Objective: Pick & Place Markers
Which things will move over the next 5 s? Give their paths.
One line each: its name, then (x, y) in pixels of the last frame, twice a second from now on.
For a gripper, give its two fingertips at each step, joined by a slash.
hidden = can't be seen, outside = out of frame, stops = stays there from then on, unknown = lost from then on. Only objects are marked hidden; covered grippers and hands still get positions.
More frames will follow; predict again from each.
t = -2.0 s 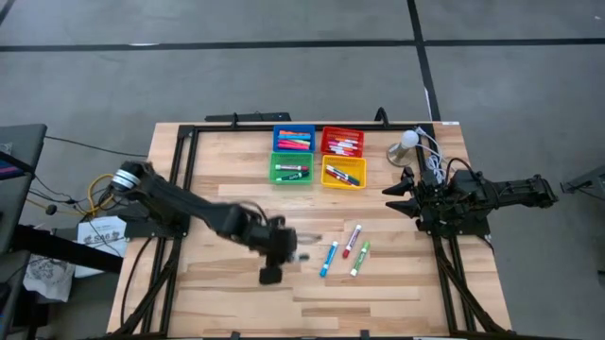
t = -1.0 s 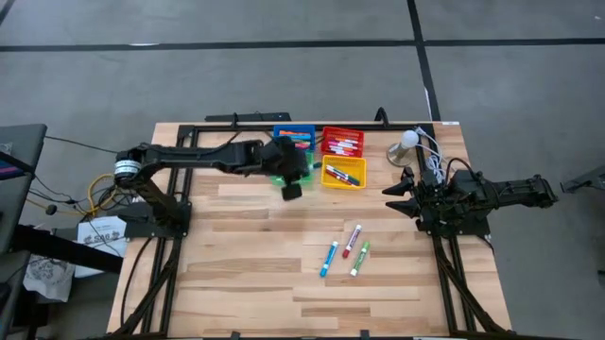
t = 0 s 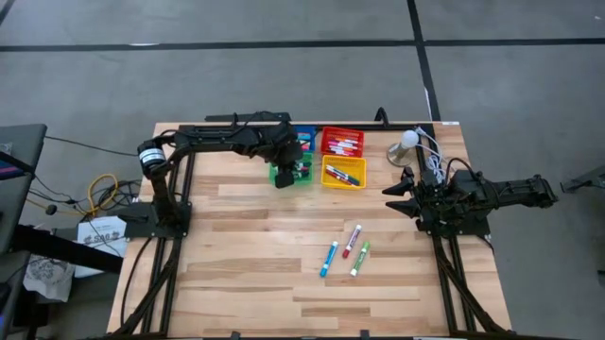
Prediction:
robot's left gripper: (296, 165)/(296, 169) (293, 168)/(294, 173) (295, 164)/(296, 173) (299, 158)/(300, 169) (305, 155)/(305, 167) (315, 177)/(316, 189) (326, 228)/(327, 240) (330, 252)/(334, 260) (319, 241)/(323, 248) (279, 227)/(283, 234) (259, 218)/(261, 225)
robot's right gripper: (385, 203)/(382, 194) (385, 203)/(382, 194) (385, 203)/(382, 194) (385, 203)/(382, 194) (385, 203)/(382, 194) (385, 203)/(382, 194) (385, 202)/(382, 195) (385, 202)/(382, 195) (389, 218)/(384, 211) (373, 253)/(370, 246) (358, 259)/(356, 253)

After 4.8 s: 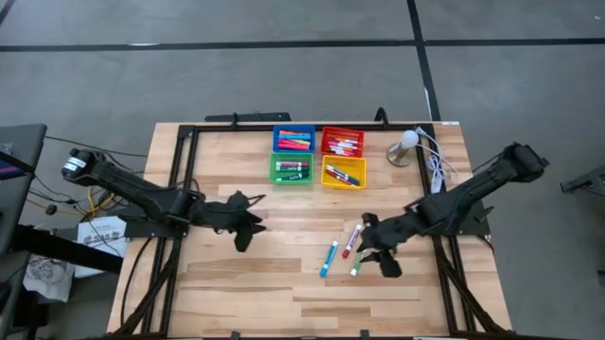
light green marker: (360, 259) (360, 259) (360, 259) (360, 258) (358, 254) (357, 251) (366, 256) (375, 286) (365, 276) (351, 254) (340, 196)
robot's left gripper: (264, 221)/(267, 228) (257, 217)/(258, 224) (251, 215)/(252, 222) (250, 216)/(250, 222) (250, 216)/(250, 222) (250, 216)/(250, 222) (250, 216)/(250, 222) (251, 215)/(251, 222) (251, 215)/(251, 222) (251, 214)/(251, 222) (248, 207)/(247, 215)
robot's right gripper: (362, 261)/(359, 254) (363, 261)/(361, 254) (373, 270)/(370, 264) (367, 265)/(364, 259) (365, 259)/(361, 254) (364, 258)/(361, 253) (370, 265)/(369, 263) (381, 288)/(380, 286) (382, 307)/(380, 305) (352, 261)/(351, 259) (339, 194)/(339, 192)

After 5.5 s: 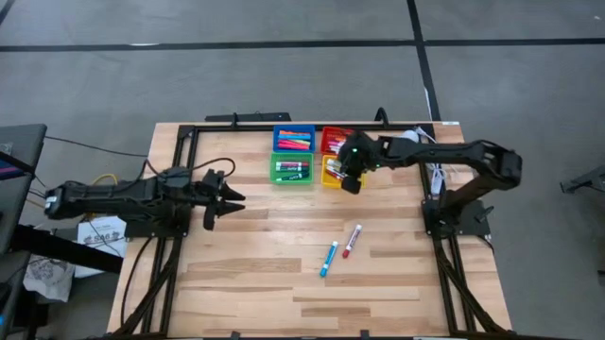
light green marker: (341, 168) (316, 167) (291, 165) (291, 167) (292, 172) stops
robot's right gripper: (342, 169)/(343, 167) (313, 165)/(314, 163) (288, 162)/(288, 160) (292, 168)/(292, 166) (291, 172)/(291, 164) (284, 166)/(284, 158) (312, 174)/(312, 169) (338, 170)/(338, 166) (362, 201)/(362, 196) (376, 191)/(376, 187) (373, 196)/(373, 192)

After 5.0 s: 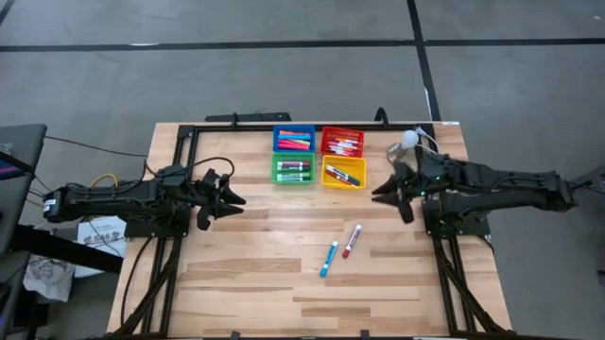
red-capped marker: (352, 242) (352, 242) (352, 242) (352, 242) (351, 240) (349, 237) (348, 236) hidden hidden (349, 240) (326, 226)
robot's right gripper: (373, 196)/(373, 192) (362, 237)/(361, 233) (356, 243)/(354, 238) (356, 246)/(353, 238) (359, 248)/(353, 238) (358, 244)/(353, 235) (357, 244)/(356, 241) (363, 246)/(362, 244) (364, 251)/(363, 249) (357, 249)/(356, 247) (332, 243)/(331, 241)

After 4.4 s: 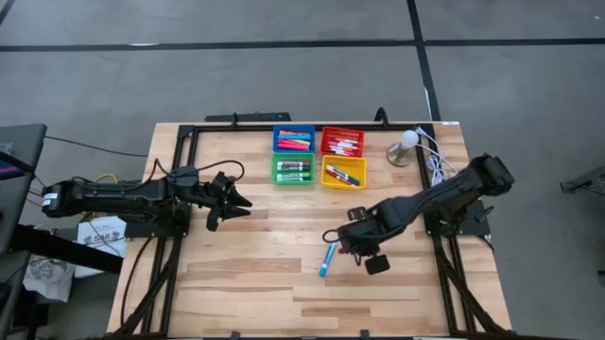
red-capped marker: (354, 243) (331, 229) (308, 215) (300, 201) (297, 194) (290, 185) (288, 183) (284, 187) stops
robot's left gripper: (253, 206)/(251, 213) (253, 206)/(251, 213) (253, 205)/(251, 212) (251, 190)/(247, 198) (255, 184)/(250, 198) (261, 180)/(250, 199) (280, 173)/(274, 193) (289, 170)/(283, 190) (291, 174)/(287, 192) (292, 176)/(289, 189) (291, 175)/(289, 181)
robot's right gripper: (360, 249)/(359, 247) (340, 247)/(339, 245) (307, 221)/(306, 219) (298, 205)/(298, 203) (296, 197)/(296, 195) (290, 190)/(290, 188) (287, 190)/(287, 188) (285, 191)/(285, 189) stops

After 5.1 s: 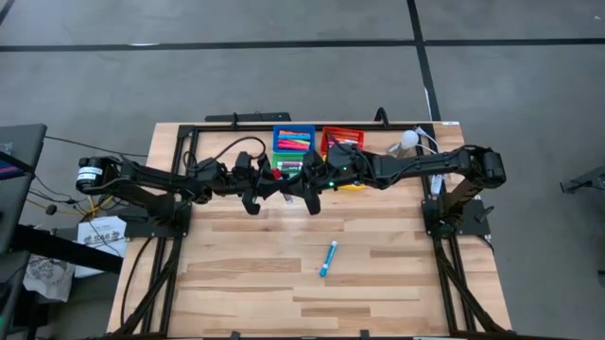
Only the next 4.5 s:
red-capped marker: (283, 186) (283, 185) (283, 183) (278, 175) (282, 171) (287, 167) (292, 164) (292, 166) (293, 170) (294, 171)
robot's left gripper: (291, 176)/(290, 181) (291, 176)/(290, 179) (292, 175)/(291, 178) (288, 170)/(289, 173) (294, 164)/(295, 168) (303, 156)/(303, 159) (299, 164)/(299, 168) (298, 165)/(298, 168) (300, 168)/(299, 173) (304, 153)/(304, 163)
robot's right gripper: (281, 190)/(281, 188) (281, 190)/(281, 187) (287, 195)/(286, 189) (297, 193)/(296, 186) (303, 186)/(302, 179) (327, 167)/(327, 160) (341, 164)/(343, 156) (361, 162)/(362, 155) (367, 162)/(368, 155) (366, 163)/(367, 156)

